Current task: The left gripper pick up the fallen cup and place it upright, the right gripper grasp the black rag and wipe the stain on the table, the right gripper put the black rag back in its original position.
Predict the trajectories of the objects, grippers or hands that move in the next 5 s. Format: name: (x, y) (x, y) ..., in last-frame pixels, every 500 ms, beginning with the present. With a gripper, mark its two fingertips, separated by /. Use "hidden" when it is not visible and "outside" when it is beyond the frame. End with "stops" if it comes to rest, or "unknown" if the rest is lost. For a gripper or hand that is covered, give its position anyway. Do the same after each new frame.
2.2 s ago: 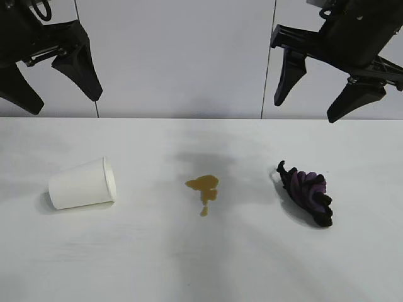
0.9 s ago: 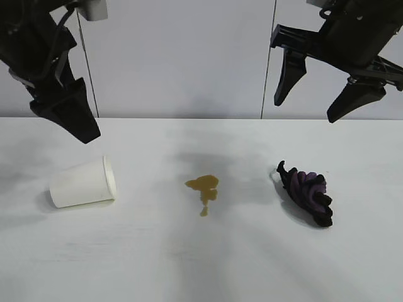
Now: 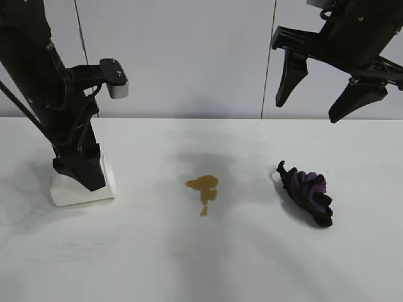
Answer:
white paper cup: (83, 182) (83, 183) (96, 140) (109, 107) (113, 143) (120, 167) (117, 176) stops
robot's left gripper: (99, 168)/(104, 195) (101, 191)/(105, 215) (133, 164)/(135, 179) (118, 88)/(122, 99) (123, 140)/(127, 153) (135, 164)/(138, 178) (133, 165)/(139, 182) (90, 116)/(117, 111) (65, 114)/(103, 106) (78, 124)/(116, 111) (83, 125)/(121, 111)
robot's right gripper: (288, 113)/(322, 122) (289, 113)/(322, 123) (289, 113)/(322, 123) (288, 113)/(322, 122) (288, 112)/(322, 122) (287, 110)/(321, 120) (287, 110)/(321, 120) (287, 109)/(320, 119) (289, 126)/(327, 134) (289, 181)/(326, 185) (302, 195)/(322, 197)

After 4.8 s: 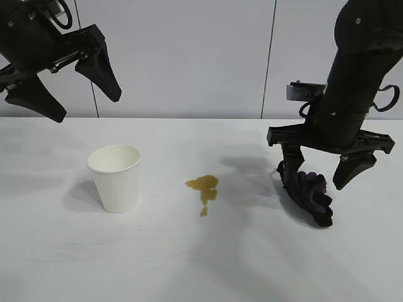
black and purple rag: (307, 193) (269, 176) (197, 164) (203, 177) (232, 176) (193, 196) (230, 190) (266, 190) (290, 199) stops
robot's right gripper: (296, 191)/(328, 193) (301, 194)/(305, 195) (192, 146)/(196, 146) (206, 195)/(209, 195) (245, 181)/(248, 181) (171, 203)/(173, 203) (239, 181)/(241, 181) (274, 176)/(279, 176) (282, 148)/(320, 150) (314, 117)/(354, 126) (302, 134)/(340, 145)

